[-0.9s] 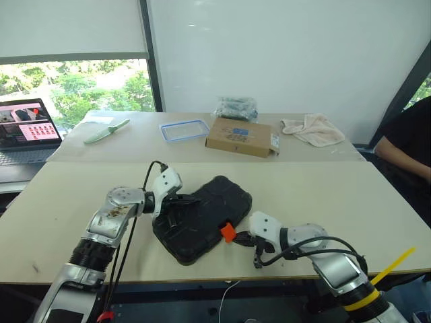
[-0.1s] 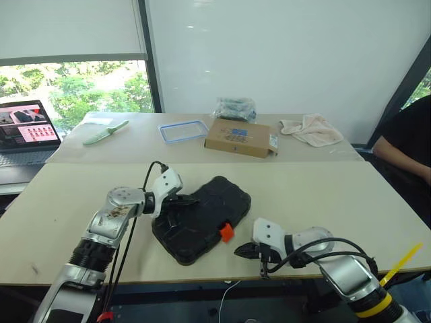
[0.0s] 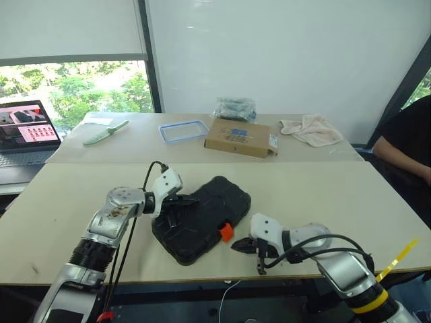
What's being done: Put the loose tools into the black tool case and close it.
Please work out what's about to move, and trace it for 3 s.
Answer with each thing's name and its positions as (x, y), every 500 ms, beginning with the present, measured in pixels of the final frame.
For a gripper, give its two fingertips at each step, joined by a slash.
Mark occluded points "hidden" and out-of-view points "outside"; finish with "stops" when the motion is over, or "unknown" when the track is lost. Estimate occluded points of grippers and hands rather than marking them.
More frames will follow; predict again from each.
orange tool case latch: (226, 232) (225, 232) (219, 229) (215, 229) (212, 229) stops
left gripper: (199, 201)/(199, 199) (198, 201)/(197, 199) (194, 202)/(192, 200) (191, 202)/(190, 200) stops
right gripper: (231, 248)/(232, 246) (226, 241)/(227, 238) (222, 237)/(222, 234) (219, 233)/(220, 230) (217, 232)/(217, 229) (212, 236)/(213, 234) (213, 235)/(213, 232)

